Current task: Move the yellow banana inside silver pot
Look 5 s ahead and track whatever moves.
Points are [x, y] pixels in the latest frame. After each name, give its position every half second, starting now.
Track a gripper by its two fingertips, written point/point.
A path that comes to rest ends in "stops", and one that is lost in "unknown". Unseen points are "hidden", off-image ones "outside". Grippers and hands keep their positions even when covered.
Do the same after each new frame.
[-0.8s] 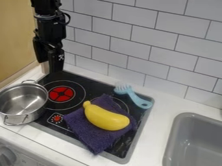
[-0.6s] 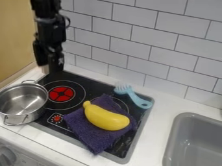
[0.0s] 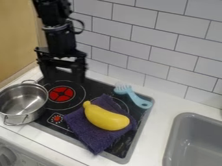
yellow banana: [105, 118] [105, 118] [105, 118] [105, 118] [105, 119] [106, 119] [107, 113] [80, 100] [34, 91] [17, 94] [14, 100]
black robot gripper: [51, 82]/[79, 84] [75, 106]/[110, 101] [83, 113]/[114, 105] [91, 121]/[119, 110] [93, 128]/[120, 115] [96, 133]/[118, 119] [97, 124]/[116, 113] [69, 111]/[88, 99] [23, 102]/[44, 92] [5, 105]/[28, 95] [1, 107]/[25, 97]

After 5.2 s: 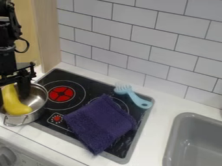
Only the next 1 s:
black robot gripper: [0, 107]/[24, 98] [4, 96]/[33, 90] [9, 86]/[42, 82]

